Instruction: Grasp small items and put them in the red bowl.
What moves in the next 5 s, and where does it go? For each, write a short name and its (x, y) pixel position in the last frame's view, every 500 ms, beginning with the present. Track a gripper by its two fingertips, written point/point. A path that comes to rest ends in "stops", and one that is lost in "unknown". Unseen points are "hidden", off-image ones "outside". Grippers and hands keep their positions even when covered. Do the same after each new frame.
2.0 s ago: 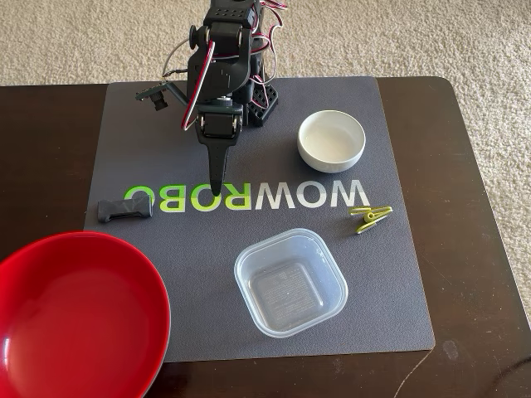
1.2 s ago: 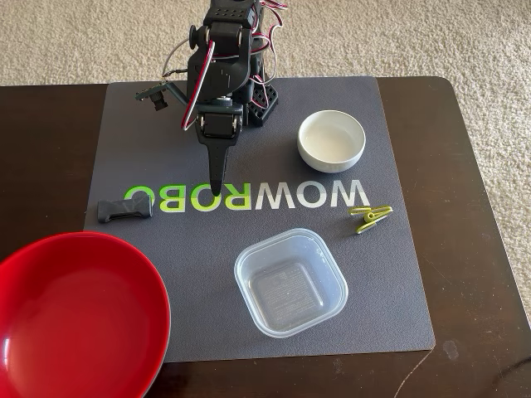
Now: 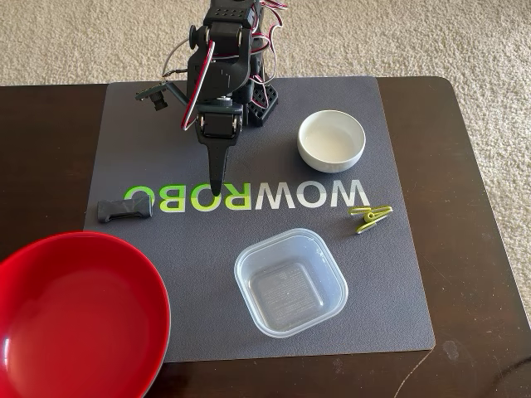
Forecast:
small white bowl: (331, 142) (331, 142) (331, 142) (331, 142) (331, 142) (331, 142) (331, 142) (329, 143) (319, 147) (284, 185) (238, 184)
black robot gripper: (217, 192)/(216, 196) (217, 192)/(216, 196) (217, 192)/(216, 196) (217, 192)/(216, 196) (217, 192)/(216, 196) (223, 192)/(227, 195) (256, 181)/(283, 180) (291, 147)/(326, 128) (286, 163)/(299, 157) (247, 182)/(256, 181) (212, 172)/(217, 173)

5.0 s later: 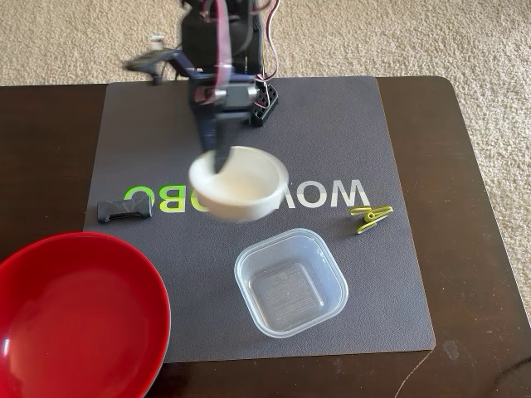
small white bowl: (238, 184) (89, 262) (69, 317) (79, 330) stops
clear plastic container: (290, 283) (290, 283) (290, 283) (290, 283) (270, 274) (261, 264) (261, 261) (261, 261) (251, 252) (151, 284) (61, 314)
black robot gripper: (212, 172)/(217, 173) (95, 229)/(96, 235) (74, 279)/(74, 287) (52, 264)/(42, 291) (178, 251)/(189, 289) (249, 236)/(280, 272) (249, 197)/(285, 214) (233, 219)/(261, 251) (229, 215)/(238, 227) (147, 248)/(150, 257) (77, 263)/(76, 273)

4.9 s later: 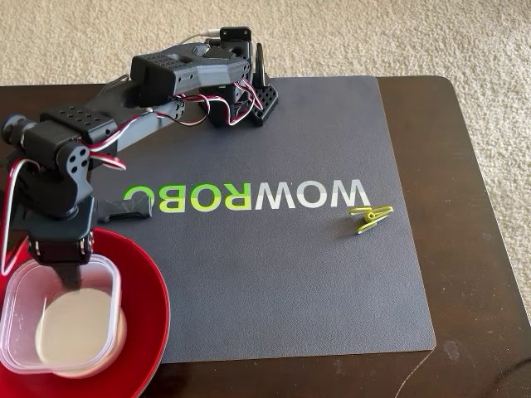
clear plastic container: (61, 314) (62, 312) (63, 311) (63, 311) (63, 311) (63, 311) (59, 326) (53, 350) (48, 370) stops
black plastic piece: (125, 208) (125, 208) (125, 208) (124, 206) (126, 183) (82, 197) (62, 223) (77, 237) (85, 246) (63, 239) (41, 231)
black robot gripper: (72, 280)/(72, 289) (96, 194)/(93, 206) (114, 176)/(110, 198) (126, 197)/(124, 224) (134, 182)/(136, 194) (93, 198)/(93, 211) (75, 226)/(75, 243) (95, 241)/(97, 268) (106, 252)/(109, 285) (81, 245)/(80, 279) (57, 238)/(52, 272)

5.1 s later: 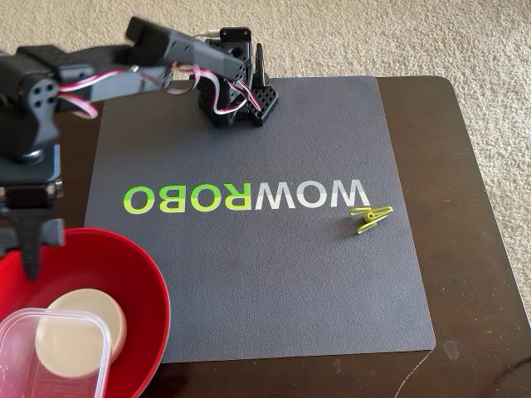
small white bowl: (80, 332) (81, 332) (85, 325) stops
clear plastic container: (48, 370) (49, 372) (45, 361) stops
black plastic piece: (25, 236) (39, 268) (134, 234) (171, 221) (194, 213) (193, 207) (190, 184) (67, 212) (52, 277) (91, 313) (88, 330)
black robot gripper: (38, 244)/(31, 279) (52, 273)/(48, 308) (123, 233)/(128, 257) (158, 219)/(167, 240) (183, 210)/(196, 230) (186, 204)/(196, 219) (187, 183)/(191, 193) (66, 207)/(63, 217) (54, 245)/(49, 271) (71, 226)/(69, 260) (329, 187)/(364, 201)

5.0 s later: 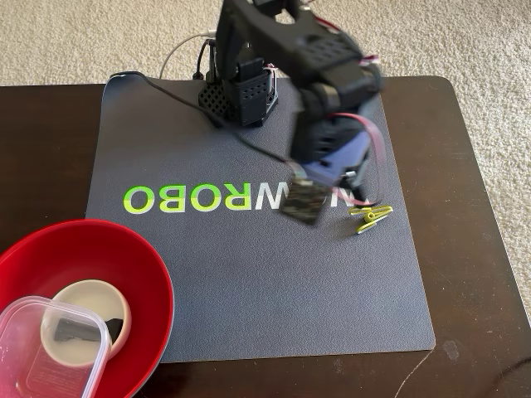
yellow-green clip: (370, 217) (370, 217) (370, 217) hidden hidden hidden (370, 206) (370, 206) hidden hidden (295, 212)
black robot gripper: (329, 187)/(364, 201) (342, 207)/(372, 226) (343, 211)/(372, 235) (355, 210)/(383, 231) (356, 212)/(374, 226) (354, 203)/(380, 220) (362, 179)/(401, 187) (355, 197)/(389, 206) (354, 200)/(381, 217) (353, 201)/(366, 210) (284, 215)/(292, 221)

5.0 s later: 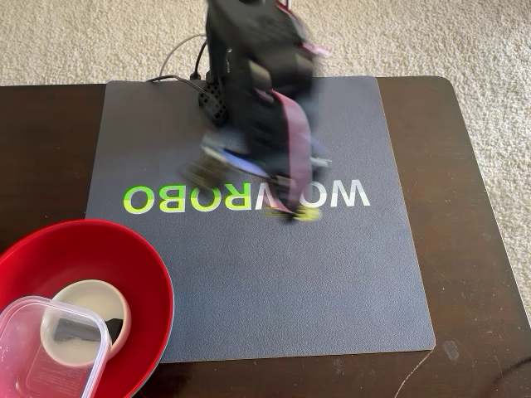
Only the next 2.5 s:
yellow-green clip: (295, 212) (102, 223) (82, 244) (105, 268) stops
black robot gripper: (284, 215)/(292, 221) (94, 220)/(86, 229) (66, 225)/(58, 242) (78, 230)/(74, 256) (204, 181)/(203, 192) (235, 180)/(235, 185)

